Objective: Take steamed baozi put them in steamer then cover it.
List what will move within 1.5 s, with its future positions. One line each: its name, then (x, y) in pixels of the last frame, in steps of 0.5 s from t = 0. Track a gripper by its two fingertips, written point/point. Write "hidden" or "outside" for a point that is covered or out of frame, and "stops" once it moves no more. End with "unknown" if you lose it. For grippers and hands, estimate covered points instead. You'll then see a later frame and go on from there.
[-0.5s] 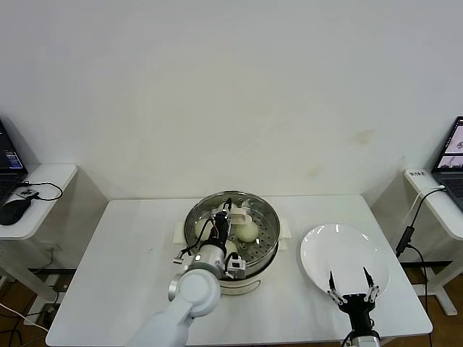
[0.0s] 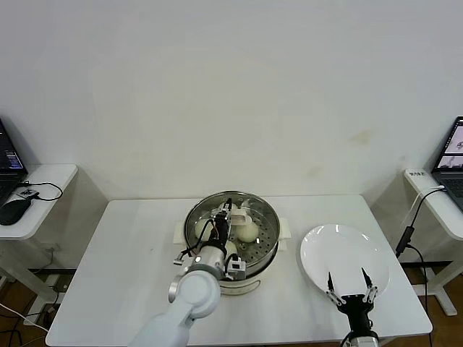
robot's left gripper: (233, 199)/(233, 202) (225, 198)/(227, 213) (200, 205)/(214, 228) (141, 237)/(174, 249)
robot's right gripper: (366, 270)/(335, 272) (365, 271)/(333, 274) (363, 274)/(332, 276) (359, 276)/(328, 280)

